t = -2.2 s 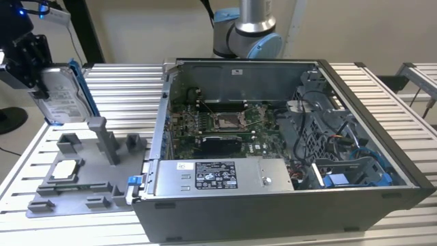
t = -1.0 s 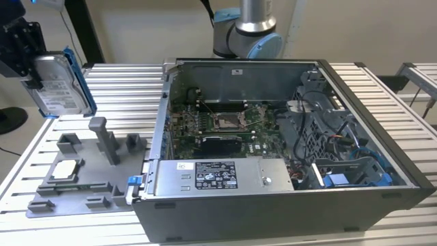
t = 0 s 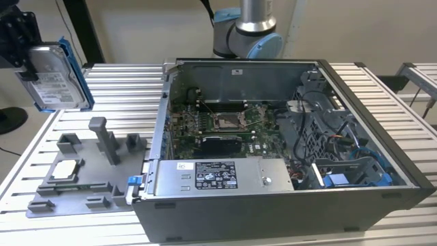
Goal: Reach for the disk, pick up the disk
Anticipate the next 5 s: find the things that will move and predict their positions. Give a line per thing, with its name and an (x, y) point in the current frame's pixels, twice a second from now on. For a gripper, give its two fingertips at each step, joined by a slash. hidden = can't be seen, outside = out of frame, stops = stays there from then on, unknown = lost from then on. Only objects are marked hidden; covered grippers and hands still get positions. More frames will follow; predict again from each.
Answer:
hard disk in blue caddy: (54, 77) (51, 72) (48, 67) (45, 62) (42, 56) (39, 50) (39, 49) (39, 47) (39, 46) (39, 44) (48, 44)
gripper: (38, 78)/(38, 78) (35, 73)/(35, 73) (32, 68)/(32, 68) (29, 62)/(29, 62) (26, 57)/(26, 57) (22, 50)/(22, 50) (18, 44)/(18, 44) (18, 43)/(18, 43) (18, 43)/(18, 43) (22, 43)/(22, 43) (30, 43)/(30, 43)

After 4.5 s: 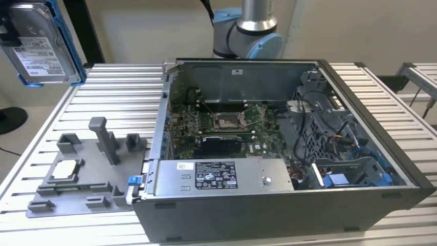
hard disk in blue caddy: (39, 44) (48, 44) (58, 44) (68, 44) (78, 44) (88, 44) (98, 44) (108, 45) (118, 45) (128, 45) (138, 45)
gripper: (22, 43)/(22, 43) (30, 43)/(30, 43) (41, 43)/(41, 43) (54, 43)/(54, 43) (66, 43)/(66, 43) (77, 43)/(77, 43) (89, 44)/(89, 44) (99, 44)/(99, 44) (110, 44)/(110, 44) (121, 44)/(121, 44) (131, 44)/(131, 44)

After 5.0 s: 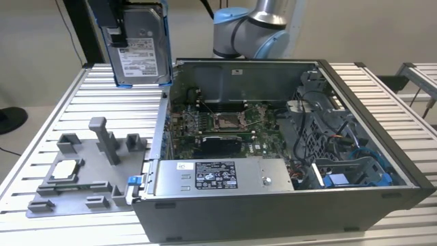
hard disk in blue caddy: (138, 45) (147, 45) (156, 45) (166, 45) (176, 45) (187, 45) (197, 45) (205, 45) (213, 45) (221, 46) (228, 46)
gripper: (131, 44)/(131, 44) (141, 44)/(141, 44) (151, 44)/(151, 44) (161, 44)/(161, 44) (174, 44)/(174, 44) (184, 44)/(184, 44) (194, 44)/(194, 44) (202, 44)/(202, 44) (210, 44)/(210, 44) (217, 44)/(217, 44) (225, 44)/(225, 44)

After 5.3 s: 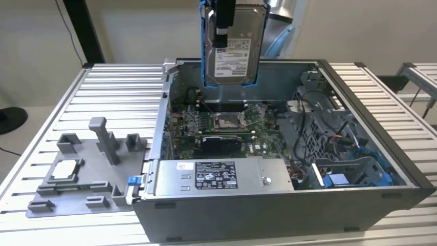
hard disk in blue caddy: (233, 46) (241, 46) (248, 46) (255, 46) (262, 46) (269, 46) (276, 46) (288, 46) (298, 47) (305, 47) (311, 48)
gripper: (229, 44)/(229, 44) (237, 44)/(237, 44) (244, 44)/(244, 44) (251, 44)/(251, 44) (257, 44)/(257, 44) (264, 44)/(264, 44) (274, 44)/(274, 44) (284, 44)/(284, 44) (296, 44)/(296, 44) (306, 44)/(306, 44) (310, 45)/(310, 45)

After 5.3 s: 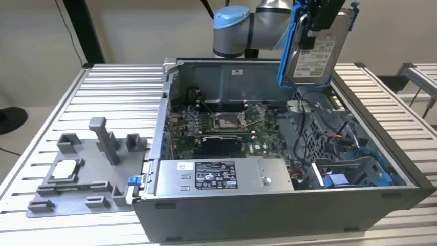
hard disk in blue caddy: (315, 48) (316, 48) (317, 49) (317, 50) (318, 50) (319, 52) (320, 53) (322, 55) (324, 57) (325, 60) (327, 62)
gripper: (310, 45)/(310, 45) (310, 45)/(310, 45) (310, 45)/(310, 45) (311, 46)/(311, 46) (312, 47)/(312, 47) (313, 49)/(313, 49) (315, 51)/(315, 51) (316, 53)/(316, 53) (317, 54)/(317, 54) (319, 57)/(319, 57) (321, 60)/(321, 60)

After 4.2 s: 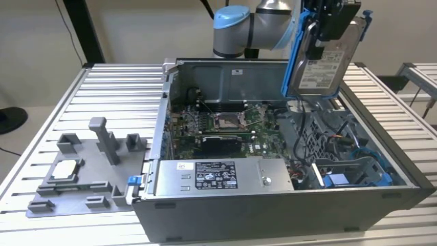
hard disk in blue caddy: (324, 58) (326, 61) (328, 63) (330, 65) (331, 66) (332, 68) (333, 69) (334, 70) (336, 72) (338, 74) (340, 77)
gripper: (318, 55)/(318, 55) (319, 58)/(319, 58) (322, 61)/(322, 61) (324, 64)/(324, 64) (325, 67)/(325, 67) (326, 67)/(326, 67) (326, 68)/(326, 68) (327, 69)/(327, 69) (328, 71)/(328, 71) (330, 73)/(330, 73) (332, 76)/(332, 76)

